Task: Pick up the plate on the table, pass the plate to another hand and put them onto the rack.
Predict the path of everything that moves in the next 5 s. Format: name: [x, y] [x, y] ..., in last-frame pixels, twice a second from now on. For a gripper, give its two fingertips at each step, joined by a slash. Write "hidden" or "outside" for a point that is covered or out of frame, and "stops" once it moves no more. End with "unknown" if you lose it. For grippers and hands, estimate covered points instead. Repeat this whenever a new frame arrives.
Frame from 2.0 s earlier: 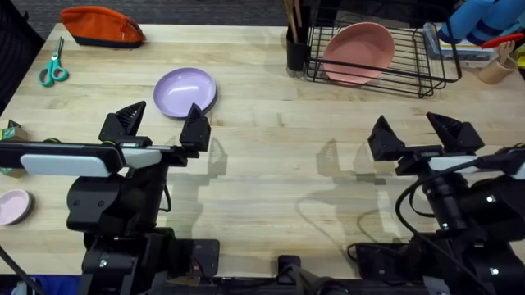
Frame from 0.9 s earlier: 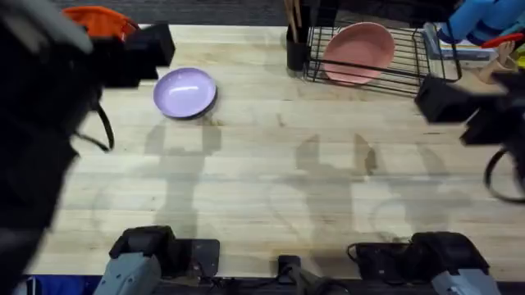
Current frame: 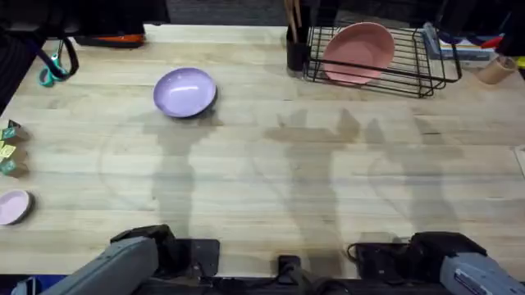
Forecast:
purple plate: [185, 93] [185, 93] [185, 93] [185, 93] [185, 93] [185, 93] [185, 93] [185, 93] [185, 93] [184, 89] [199, 63]
robot's left gripper: [97, 18]/[152, 14] [91, 45]/[137, 33] [102, 55]/[145, 44] [96, 54]/[140, 43] [103, 66]/[144, 56] [114, 80]/[153, 70] [116, 80]/[153, 68] [132, 103]/[164, 90] [137, 109]/[168, 96] [156, 101]/[156, 101] [160, 68]/[160, 68]
robot's right gripper: outside outside outside outside [446, 0]/outside [446, 0]/outside [445, 1]/[511, 0] [409, 7]/[467, 2] [385, 5]/outside outside outside

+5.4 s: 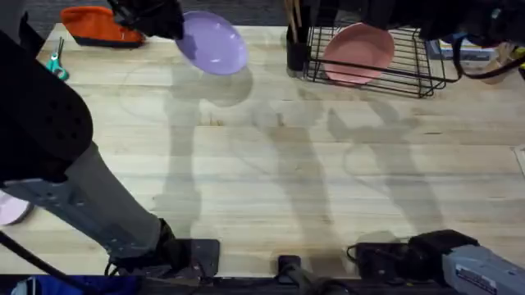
purple plate: [211, 43] [263, 39] [292, 43] [296, 44] [295, 44] [294, 44] [302, 31] [315, 12] hidden hidden hidden
robot's left gripper: [176, 34]/[176, 34] [231, 20]/[231, 20] [261, 21]/[261, 21] [264, 22]/[264, 22] [264, 22]/[264, 22] [250, 28]/[280, 13] outside outside stops
robot's right gripper: outside outside [355, 9]/[394, 18] [342, 21]/[372, 46] [319, 40]/[344, 56] [332, 48]/[332, 48] [334, 23]/[334, 23] outside outside outside outside

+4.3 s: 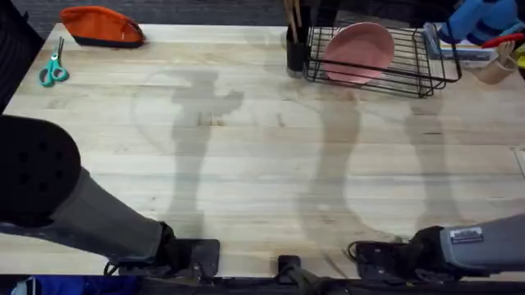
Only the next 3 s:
robot's right gripper: outside outside [383, 6]/[383, 6] [368, 23]/outside [369, 20]/outside outside outside

